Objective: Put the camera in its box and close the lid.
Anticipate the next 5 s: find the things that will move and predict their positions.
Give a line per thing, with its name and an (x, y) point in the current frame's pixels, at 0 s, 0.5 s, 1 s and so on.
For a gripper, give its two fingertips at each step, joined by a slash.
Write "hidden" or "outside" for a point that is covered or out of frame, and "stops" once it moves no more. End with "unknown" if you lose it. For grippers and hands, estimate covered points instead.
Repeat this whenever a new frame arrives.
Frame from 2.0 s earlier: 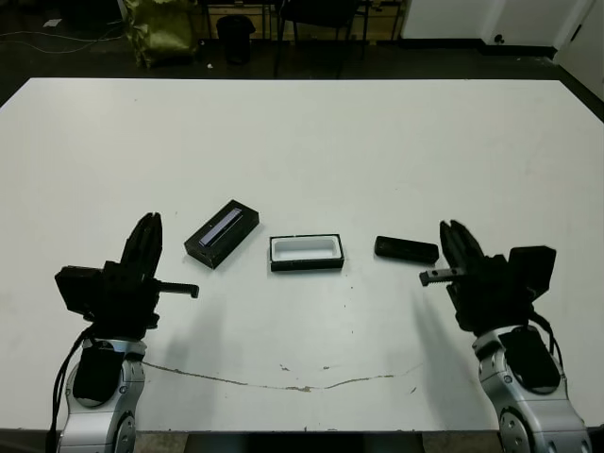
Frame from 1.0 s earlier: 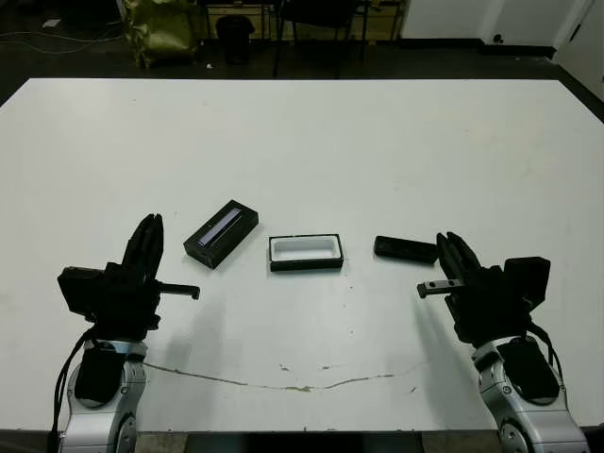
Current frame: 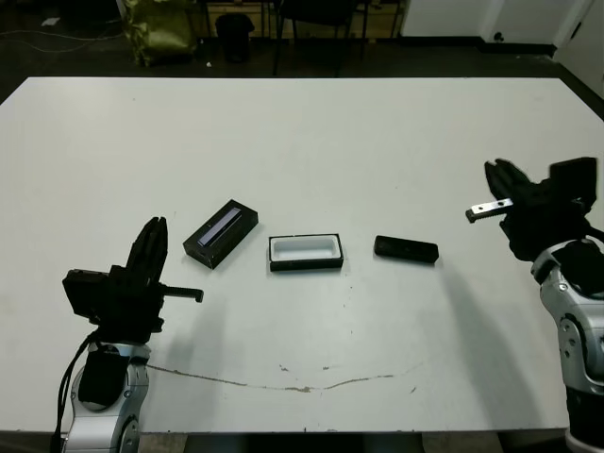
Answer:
slim black camera: (406, 249) (406, 249) (406, 249) (406, 249) (406, 250) (404, 252) (400, 256) (396, 261) (393, 264) stops
right gripper: (486, 162)/(497, 160) (455, 182)/(464, 177) (447, 196)/(455, 192) (444, 208)/(452, 202) (436, 230)/(444, 224) (429, 246)/(436, 240) (425, 254)/(431, 248) (420, 262)/(426, 256) (421, 261)/(427, 255) (430, 247)/(437, 242) (439, 233)/(448, 229)

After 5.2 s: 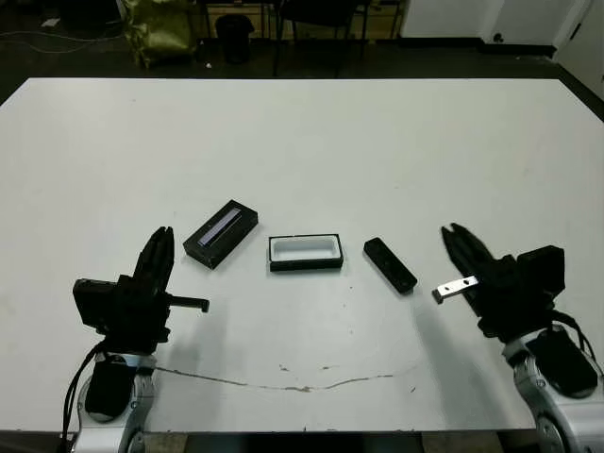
slim black camera: (390, 265) (390, 265) (390, 265) (390, 265) (390, 265) (390, 265) (389, 265) (388, 264) (402, 235) (371, 185) (341, 195)
left gripper: (162, 226)/(171, 227) (163, 228)/(172, 228) (164, 228)/(173, 229) (167, 231)/(176, 232) (167, 232)/(176, 233) (167, 232)/(176, 233) (168, 233)/(176, 234) (168, 233)/(176, 234) (169, 233)/(176, 233) (170, 235)/(178, 235) (173, 237)/(181, 237)
right gripper: (443, 227)/(452, 224) (404, 260)/(414, 253) (381, 281)/(425, 251) (367, 291)/(427, 254) (371, 289)/(427, 258) (375, 286)/(423, 262) (376, 279)/(412, 260) (377, 271)/(401, 258) (393, 242)/(416, 228) (365, 196)/(381, 175) (337, 207)/(346, 183)

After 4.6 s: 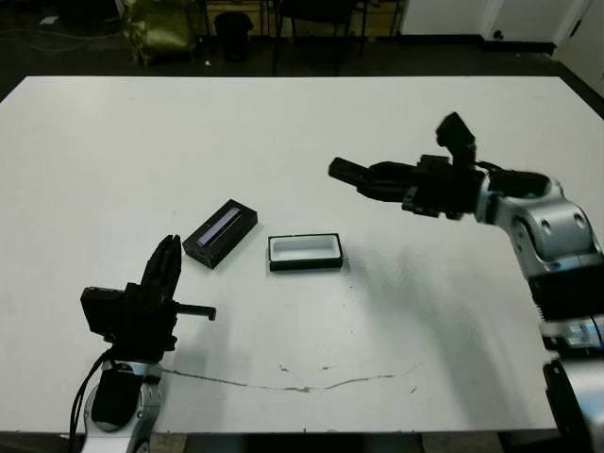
slim black camera: (362, 176) (336, 200) (327, 216) (321, 226) (313, 232) (305, 238) (304, 241) (305, 244) (304, 247) stops
left gripper: (170, 235)/(178, 236) (174, 237)/(182, 238) (177, 236)/(185, 237) (179, 236)/(187, 237) (179, 238)/(187, 238) (179, 240)/(187, 240) stops
right gripper: (357, 189)/(371, 166) (332, 212)/(339, 187) (324, 226)/(329, 202) (319, 235)/(323, 212) (313, 241)/(315, 217) (306, 247)/(307, 223) (306, 250)/(306, 225) (307, 252)/(306, 228) (307, 255)/(306, 231) (304, 257)/(303, 233) (302, 257)/(301, 233)

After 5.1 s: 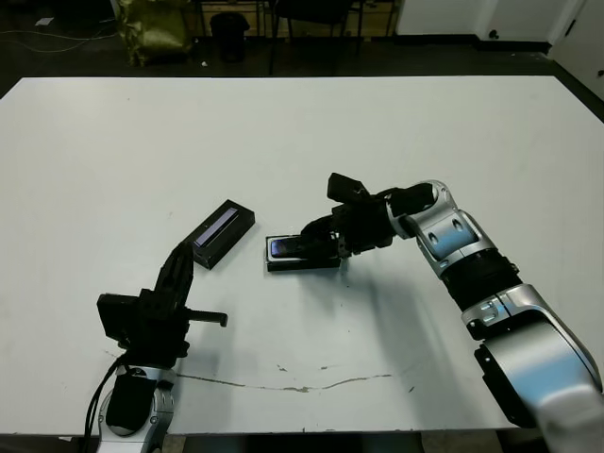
left gripper: (183, 243)/(191, 243) (184, 241)/(191, 242) (179, 237)/(186, 238) (165, 227)/(173, 228) (164, 217)/(175, 222) (184, 209)/(212, 235) (175, 196)/(229, 251) (176, 208)/(232, 246) (174, 209)/(227, 248) (177, 218)/(230, 249) (182, 227)/(235, 248)
right gripper: (302, 257)/(301, 233) (307, 259)/(307, 217) (337, 251)/(341, 207) (404, 226)/(418, 208) (441, 244)/(453, 242) (440, 249)/(452, 247) (439, 250)/(450, 248) (437, 253)/(449, 252) (436, 256)/(447, 254) stops

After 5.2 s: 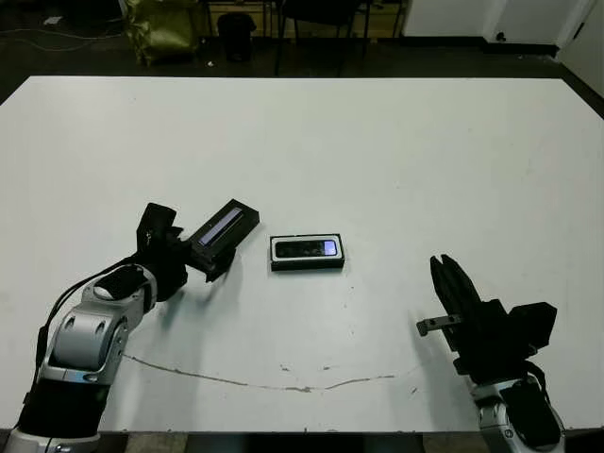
black box lid with label: (221, 233) (220, 230) (220, 230) (222, 231) (227, 233) (230, 212) (279, 196) (311, 227) (315, 237) (319, 229) (319, 231)
left gripper: (183, 228)/(236, 248) (180, 226)/(233, 250) (189, 228)/(238, 249) (197, 221)/(238, 243) (207, 224)/(242, 246) (210, 202)/(243, 227) (259, 175)/(280, 218) (294, 203)/(309, 249) (301, 212)/(312, 258) (306, 205)/(316, 250) (306, 207)/(316, 252)

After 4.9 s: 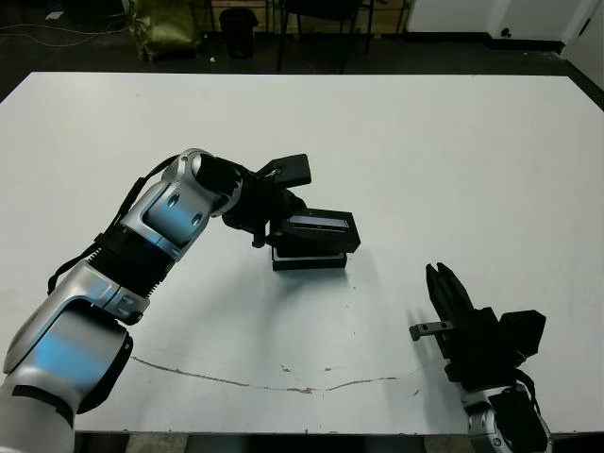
left gripper: (306, 207)/(316, 251) (309, 209)/(319, 255) (311, 211)/(321, 256) (311, 212)/(320, 257) (311, 213)/(319, 259) (310, 214)/(317, 260) (307, 214)/(315, 260) stops
right gripper: (428, 264)/(439, 263) (429, 265)/(439, 264) (428, 266)/(439, 265) (428, 266)/(439, 265) (428, 267)/(439, 266) (428, 267)/(439, 266) (429, 266)/(440, 265) (429, 265)/(440, 264) (427, 266)/(437, 265) (422, 268)/(432, 267) (417, 270)/(427, 268)

